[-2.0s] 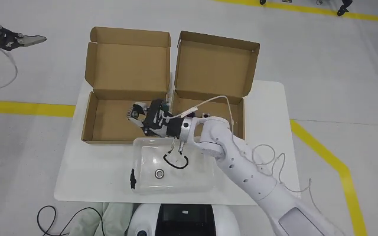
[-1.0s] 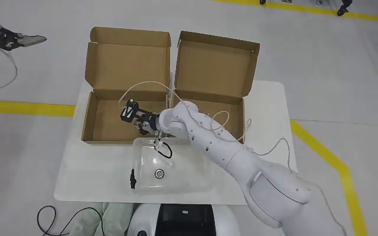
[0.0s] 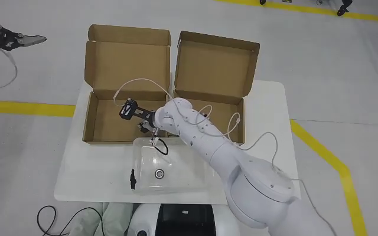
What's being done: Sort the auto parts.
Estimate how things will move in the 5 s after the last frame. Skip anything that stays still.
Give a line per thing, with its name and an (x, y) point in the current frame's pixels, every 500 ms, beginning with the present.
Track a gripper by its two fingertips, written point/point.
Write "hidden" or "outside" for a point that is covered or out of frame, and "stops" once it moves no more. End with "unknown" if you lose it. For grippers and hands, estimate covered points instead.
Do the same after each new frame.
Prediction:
robot's right gripper: (136, 129)/(142, 118) (125, 126)/(131, 113) (118, 126)/(124, 112) (136, 143)/(142, 125) (149, 168)/(154, 147) (154, 179)/(158, 160) (154, 186)/(159, 167) (155, 184)/(159, 167) (157, 181)/(162, 163) (157, 173)/(164, 156) (158, 174)/(164, 157)

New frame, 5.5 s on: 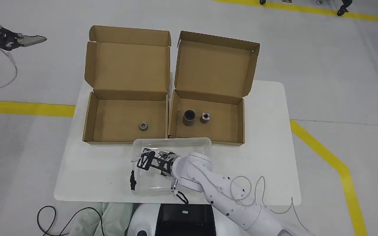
small metal gear: (165, 165) (161, 158) (157, 152) (154, 137) (151, 119) (149, 102) (147, 84) (149, 91) (148, 103) (140, 108) (143, 112)
robot's right gripper: (159, 164)/(161, 160) (153, 161)/(155, 158) (152, 157)/(154, 153) (152, 145)/(154, 141) (150, 127)/(151, 121) (147, 111)/(148, 104) (144, 93)/(146, 86) (151, 94)/(153, 87) (145, 109)/(147, 104) (138, 113)/(140, 109) (140, 116)/(142, 113)

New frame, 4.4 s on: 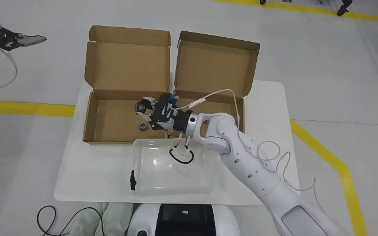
small metal gear: (139, 107) (143, 111) (145, 115) (148, 116) (150, 117) hidden hidden (150, 117) stops
robot's right gripper: (137, 113)/(139, 109) (140, 116)/(142, 112) (141, 118)/(143, 115) (144, 119)/(146, 116) (140, 119)/(147, 109) (122, 113)/(129, 102) (123, 114)/(130, 102) (147, 124)/(162, 104) (175, 134)/(202, 107) (190, 142)/(219, 116) (211, 152)/(246, 132)

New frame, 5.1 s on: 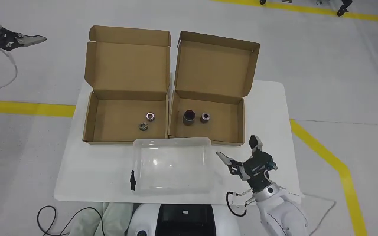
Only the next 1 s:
robot's right gripper: (215, 155)/(251, 136) (227, 165)/(268, 148) (227, 166)/(268, 148)

